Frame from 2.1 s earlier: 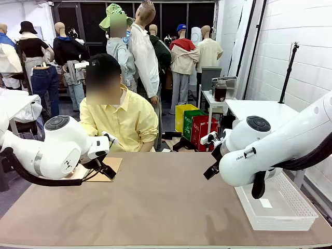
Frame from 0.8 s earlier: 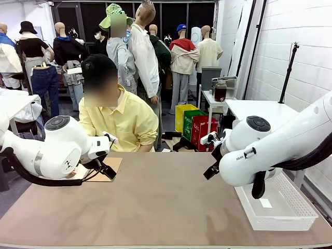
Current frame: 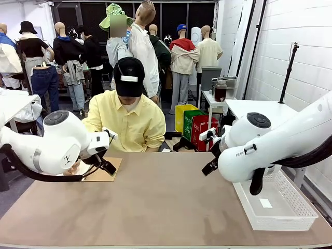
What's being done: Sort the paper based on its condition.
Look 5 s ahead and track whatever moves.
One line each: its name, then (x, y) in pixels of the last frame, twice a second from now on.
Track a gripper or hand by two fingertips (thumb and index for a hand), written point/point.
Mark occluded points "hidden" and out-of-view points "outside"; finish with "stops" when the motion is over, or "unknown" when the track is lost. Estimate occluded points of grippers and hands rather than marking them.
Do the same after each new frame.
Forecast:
orange pencil: hidden (72, 160) (70, 159) (67, 160) (70, 161) (71, 162) (70, 162) (68, 161) (68, 161) (67, 161) (64, 161)
hand on the right: outside outside outside (95, 153)/(92, 160) (91, 158)/(83, 173) stops
robot's left gripper: (114, 176)/(100, 167) (110, 157)/(95, 147) (104, 141)/(88, 131) (101, 135)/(85, 125) stops
robot's right gripper: (220, 166)/(205, 175) (220, 146)/(205, 154) (223, 133)/(209, 141) (219, 128)/(206, 136) (212, 123)/(201, 131) stops

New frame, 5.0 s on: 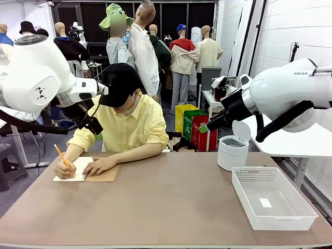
orange pencil: (64, 161) (63, 161) (64, 162) (63, 161) (61, 161) (60, 161) (60, 162) (59, 161) stops
hand on the left: (75, 170)/(71, 173) (74, 170)/(71, 173) (75, 171)/(71, 174) (74, 170)/(70, 174) (72, 170)/(69, 173) (71, 170)/(68, 173) (71, 170)/(67, 174) (70, 170)/(66, 174) (70, 170)/(66, 173) (69, 170)/(65, 173) (68, 170)/(64, 174)

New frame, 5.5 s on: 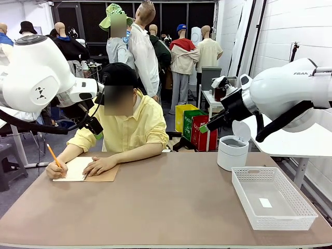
orange pencil: (56, 161) (56, 160) (51, 160) (51, 160) (51, 161) (50, 161) (50, 160) (53, 157) (77, 158) (104, 161) (129, 166)
hand on the left: (66, 171)/(62, 174) (66, 170)/(62, 174) (62, 169)/(59, 173) (61, 170)/(58, 174) (61, 172)/(58, 175) (60, 171)/(57, 175) (58, 170)/(55, 175) (54, 167)/(52, 173) (71, 160)/(70, 165) (77, 169)/(72, 173) (81, 174)/(77, 178)
hand on the right: (92, 157)/(82, 174) (92, 157)/(82, 174) (92, 157)/(82, 174) (92, 157)/(82, 174) (92, 157)/(82, 174) (92, 157)/(82, 174) (92, 157)/(82, 174) (92, 157)/(82, 174) (94, 152)/(89, 165) (106, 156)/(105, 162) (130, 160)/(127, 165)

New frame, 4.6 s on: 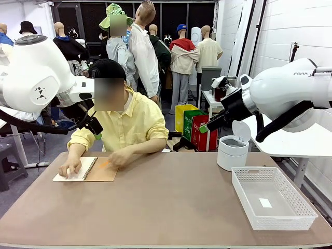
orange pencil: (109, 162) (134, 167) stops
white sheet of paper: (74, 169) (74, 169) (75, 168) (77, 166) (84, 161) (96, 151) (103, 144) (102, 145) (99, 146) (109, 141) (125, 143)
hand on the left: (77, 171)/(72, 175) (81, 175)/(78, 179) (81, 171)/(77, 177) (81, 168)/(75, 176) (93, 162)/(87, 170) (112, 147)/(108, 155) (118, 134)/(117, 143) (109, 139)/(108, 145) (101, 146)/(98, 150) (113, 138)/(111, 141) (126, 142)/(127, 146)
hand on the right: (109, 158)/(109, 162) (135, 160)/(131, 165) (120, 162)/(116, 168) (105, 163)/(100, 171) (102, 165)/(96, 175) (102, 164)/(96, 175) (102, 164)/(96, 175) (102, 164)/(96, 175) (102, 164)/(96, 175) (117, 152)/(111, 160) (144, 127)/(140, 131)

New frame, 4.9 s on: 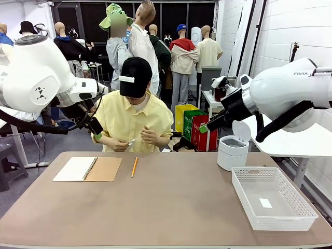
white sheet of paper: (125, 144) (124, 142) (123, 141) (122, 139) (123, 137) (125, 135) (121, 136) (115, 137) (112, 138) (115, 138) (112, 137)
hand on the left: (127, 142)/(128, 146) (124, 140)/(126, 145) (122, 138)/(125, 144) (119, 136)/(123, 143) (115, 135)/(121, 147) (112, 134)/(120, 150) (111, 134)/(119, 146) (112, 134)/(119, 140) (113, 133)/(119, 135) (116, 131)/(120, 137) (108, 134)/(114, 142)
hand on the right: (145, 127)/(142, 130) (139, 130)/(135, 133) (132, 133)/(128, 136) (127, 135)/(122, 138) (127, 133)/(122, 136) (127, 132)/(121, 134) (127, 131)/(121, 136) (127, 131)/(122, 139) (125, 129)/(120, 140) (118, 126)/(112, 135) (119, 127)/(109, 131)

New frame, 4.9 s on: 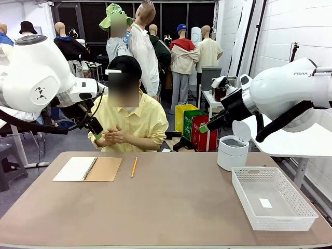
orange pencil: (134, 167) (134, 167) (134, 167) (134, 167) (134, 167) (134, 167) (134, 167) (134, 167) (120, 164) (85, 156) (72, 157)
white sheet of paper: (110, 137) (121, 138) (130, 146) (136, 164) (142, 182) (146, 192) stops
hand on the left: (108, 134)/(114, 142) (106, 135)/(111, 141) (105, 137)/(109, 142) (105, 140)/(108, 145) (105, 142)/(106, 147) (105, 143)/(105, 148) (105, 141)/(105, 146) (113, 145)/(115, 148) (114, 152)/(118, 153) (90, 155)/(89, 158) (81, 161)/(78, 165)
hand on the right: (117, 126)/(107, 130) (124, 131)/(116, 134) (132, 138)/(126, 141) (141, 148)/(139, 151) (149, 157)/(152, 162) (155, 163)/(159, 168) outside outside outside outside outside
robot's right gripper: (211, 122)/(201, 130) (211, 122)/(201, 130) (211, 122)/(201, 130) (211, 122)/(201, 130) (211, 122)/(201, 130) (211, 122)/(201, 130) (207, 124)/(197, 133) (189, 134)/(182, 146) (181, 149)/(177, 163) (182, 149)/(177, 163) (175, 152)/(171, 166)

